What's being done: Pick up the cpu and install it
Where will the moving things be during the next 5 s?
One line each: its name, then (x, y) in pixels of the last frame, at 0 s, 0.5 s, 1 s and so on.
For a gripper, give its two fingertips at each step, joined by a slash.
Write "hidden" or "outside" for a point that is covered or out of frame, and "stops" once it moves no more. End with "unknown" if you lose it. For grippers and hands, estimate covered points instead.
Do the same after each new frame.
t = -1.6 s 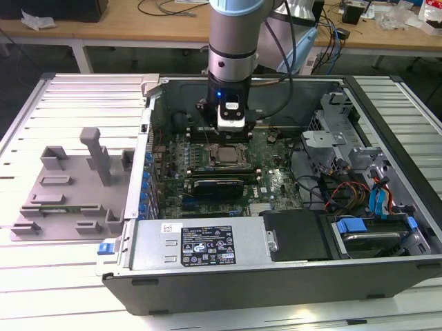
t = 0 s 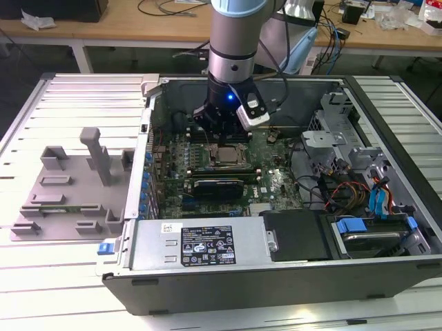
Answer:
gripper: (222, 146)/(222, 146) (220, 150)/(220, 150) (218, 152)/(218, 152) (216, 155)/(216, 155) (215, 156)/(215, 156) (215, 157)/(215, 157) (215, 157)/(215, 157) (215, 156)/(215, 156) (215, 152)/(215, 152) (216, 149)/(215, 149) (222, 149)/(222, 149)

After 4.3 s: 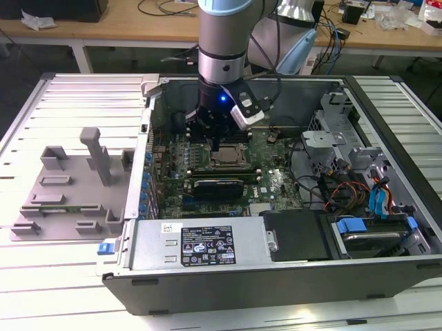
gripper: (216, 149)/(215, 150) (219, 149)/(219, 149) (229, 149)/(228, 149) (235, 149)/(235, 149) (229, 149)/(229, 149) (228, 145)/(228, 145) stops

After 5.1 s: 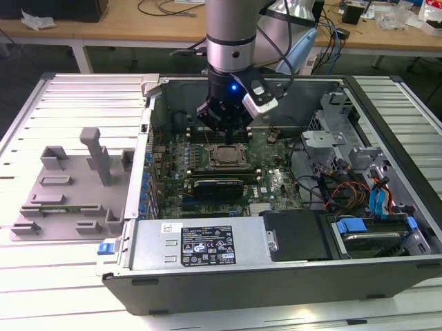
gripper: (229, 143)/(229, 143) (228, 142)/(228, 142) (224, 142)/(224, 142) (221, 142)/(220, 142) (218, 142)/(218, 142) (209, 143)/(209, 143) (202, 142)/(202, 142) (199, 134)/(199, 134) (198, 129)/(198, 129) stops

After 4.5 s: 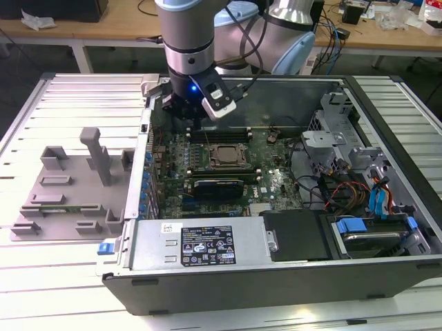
thin metal CPU socket lever: (207, 137) (212, 137) (217, 138) (222, 138) stops
gripper: (198, 127)/(198, 127) (200, 127)/(200, 127) (206, 127)/(206, 127) (210, 127)/(210, 128) (213, 128)/(213, 128) (217, 128)/(217, 128) (219, 130)/(219, 130) stops

